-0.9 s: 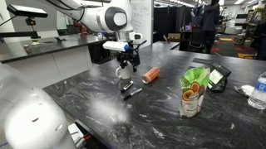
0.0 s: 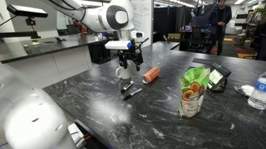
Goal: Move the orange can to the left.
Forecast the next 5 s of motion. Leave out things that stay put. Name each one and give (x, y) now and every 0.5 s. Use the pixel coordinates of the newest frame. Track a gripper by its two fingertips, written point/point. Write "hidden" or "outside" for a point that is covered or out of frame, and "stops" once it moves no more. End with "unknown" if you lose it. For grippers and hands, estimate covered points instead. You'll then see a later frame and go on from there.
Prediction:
orange can: (151, 75) (151, 75) (151, 75) (151, 75) (151, 75) (150, 76) (149, 75) (146, 73) (144, 71) (142, 71) (141, 71)
gripper: (138, 70)/(126, 68) (150, 68)/(137, 67) (154, 74)/(142, 71) (154, 71)/(142, 69) (155, 73)/(144, 71) (152, 74)/(141, 72) (150, 78)/(139, 75) (145, 79)/(134, 76) (143, 80)/(132, 78) (147, 80)/(135, 78) (147, 77)/(136, 76)

